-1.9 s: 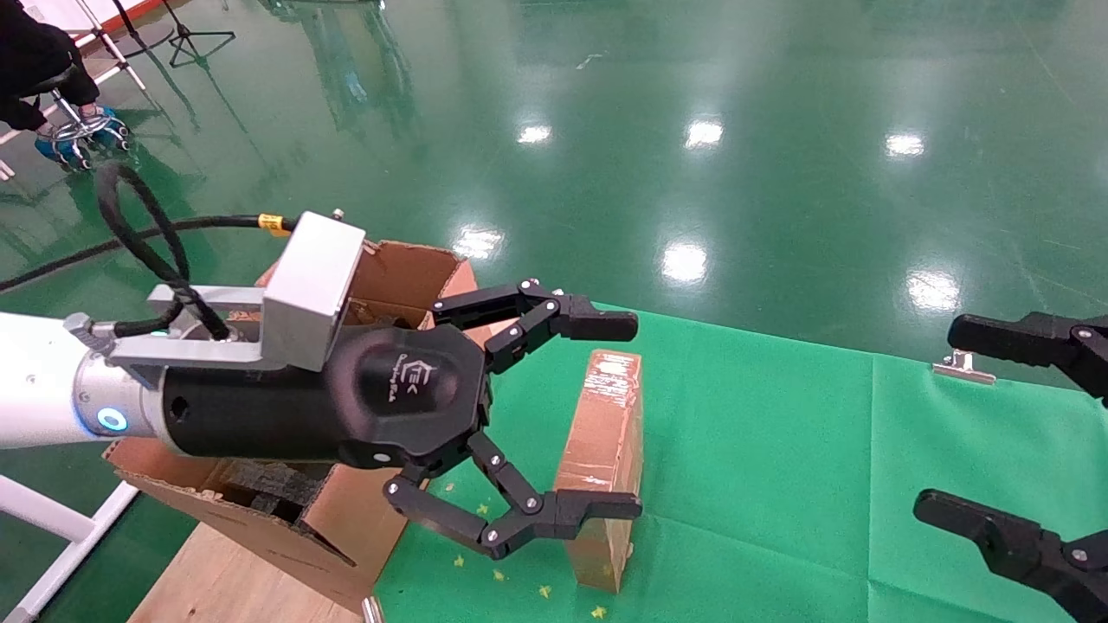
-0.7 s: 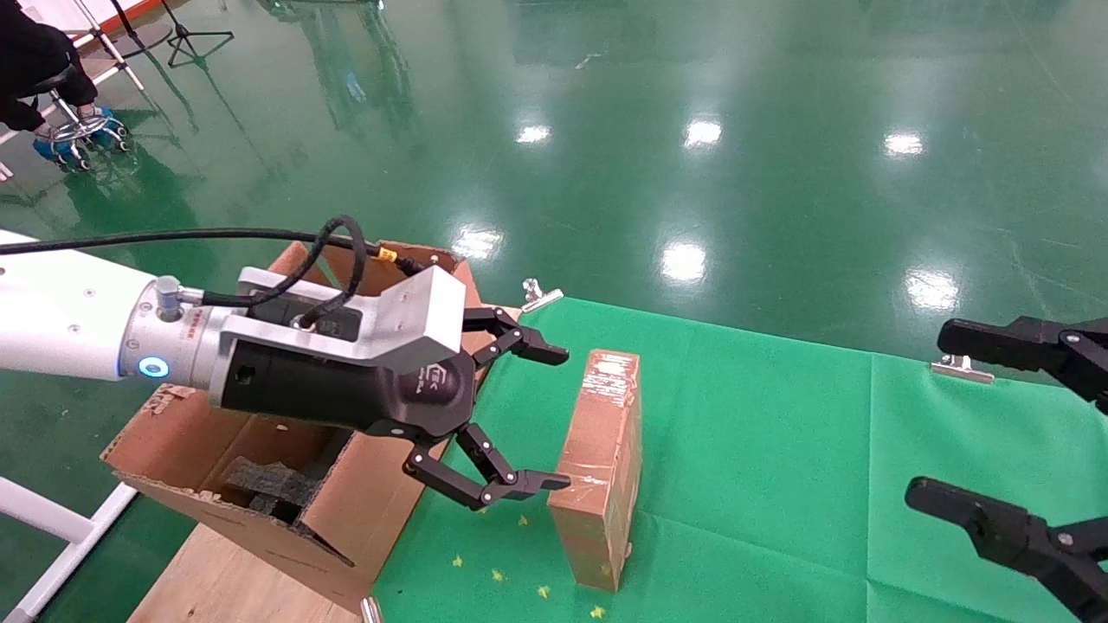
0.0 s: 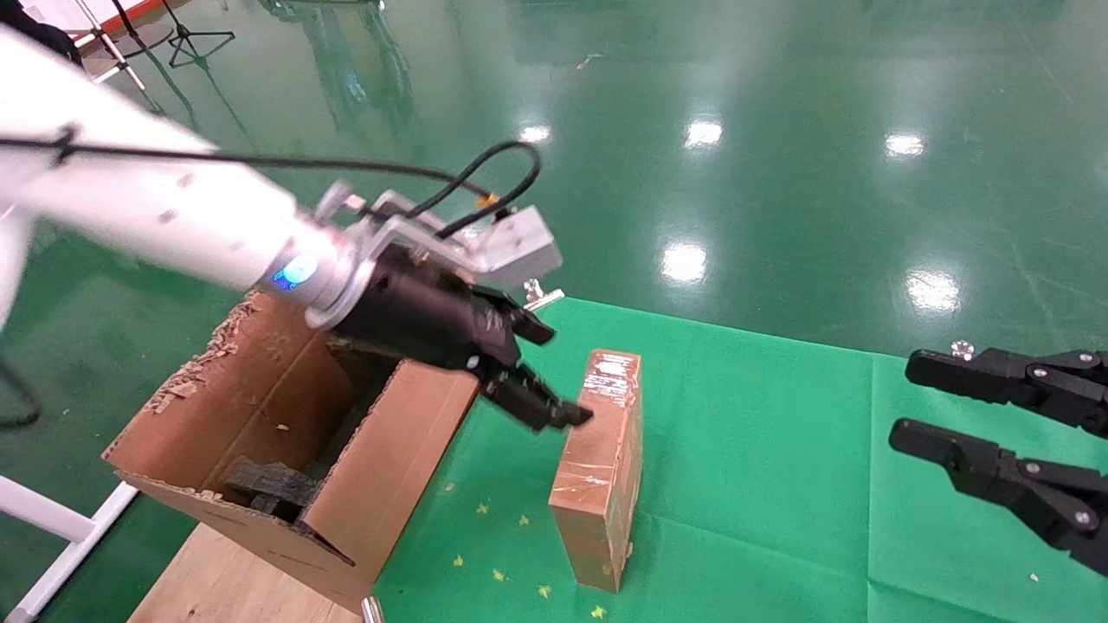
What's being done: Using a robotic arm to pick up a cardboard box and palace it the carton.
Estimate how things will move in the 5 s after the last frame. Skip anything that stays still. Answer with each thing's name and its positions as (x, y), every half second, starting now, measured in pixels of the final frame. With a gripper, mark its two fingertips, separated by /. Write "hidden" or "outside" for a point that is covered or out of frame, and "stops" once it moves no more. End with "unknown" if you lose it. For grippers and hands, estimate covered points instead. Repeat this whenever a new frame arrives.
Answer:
small taped cardboard box: (601, 469) (601, 469) (601, 469) (601, 469) (605, 470) (608, 471) (475, 241) (300, 284) (266, 346) (269, 394) (272, 414)
robot's left gripper: (593, 417)/(570, 347) (645, 420)/(596, 370) (649, 466)/(597, 415) (650, 471)/(598, 420) (647, 469)/(603, 425) (627, 436)/(603, 412) (497, 248)/(487, 239) (313, 275)/(304, 269) (253, 334)/(245, 329) (250, 385)/(243, 381) (264, 413)/(258, 410)
robot's right gripper: (1083, 493)/(1099, 410) (1076, 458)/(1081, 435) (1077, 450)/(1079, 442) (1077, 453)/(1080, 439) (1079, 478)/(1090, 419) (1099, 524)/outside outside stops

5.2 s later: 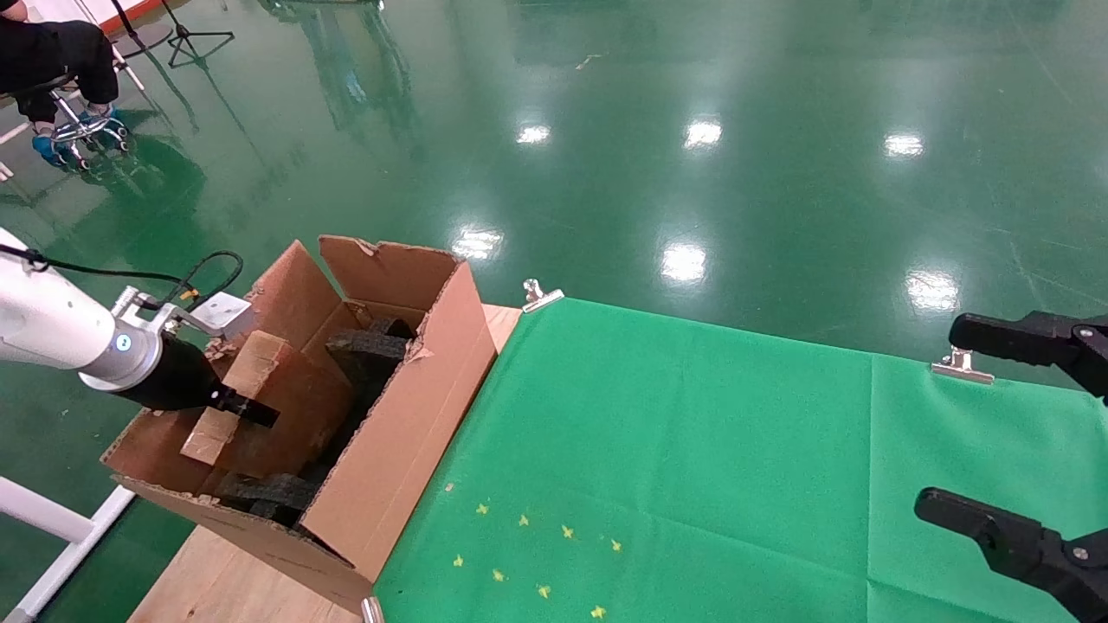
small taped cardboard box: (274, 414) (286, 403) (302, 422) (324, 457) stops
robot's left gripper: (265, 414)/(257, 410) (269, 418)/(250, 407) (294, 381)/(258, 360) (330, 288)/(289, 260) (385, 287)/(348, 254) (479, 309)/(450, 262) (557, 349)/(536, 279) (614, 425)/(605, 312) (633, 511)/(635, 350) (632, 501)/(633, 345) (631, 496)/(632, 343)

